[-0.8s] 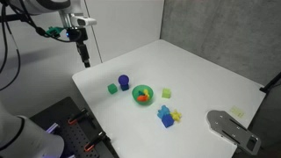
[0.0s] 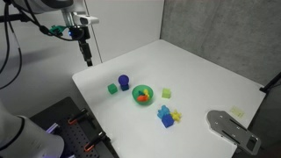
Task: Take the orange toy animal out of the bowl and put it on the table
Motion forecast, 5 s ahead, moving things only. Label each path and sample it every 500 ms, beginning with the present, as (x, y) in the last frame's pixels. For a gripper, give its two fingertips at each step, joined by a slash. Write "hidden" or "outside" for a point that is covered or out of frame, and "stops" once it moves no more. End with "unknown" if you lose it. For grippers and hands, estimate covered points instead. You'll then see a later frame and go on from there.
orange toy animal: (142, 98) (142, 98) (142, 98) (142, 98) (142, 98) (142, 98) (143, 98) (143, 97) (144, 92) (146, 87) (149, 97)
gripper: (90, 66)/(87, 62) (103, 63)/(100, 58) (120, 69)/(117, 62) (133, 78)/(130, 70) (139, 92)/(137, 83) (142, 100)/(141, 91) (141, 101)/(140, 93) (142, 101)/(141, 97) (143, 94)/(143, 91) (144, 87)/(144, 84) (148, 98)/(147, 95)

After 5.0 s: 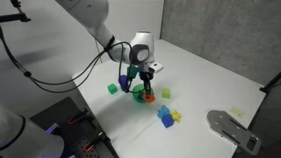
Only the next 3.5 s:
orange toy animal: (149, 97) (144, 110) (137, 120) stops
gripper: (148, 98)/(147, 95) (143, 112)/(142, 108) (137, 120)/(136, 117) (135, 121)/(133, 117) (141, 104)/(137, 97) (141, 81)/(137, 74) (141, 71)/(136, 62) (140, 57)/(132, 48)

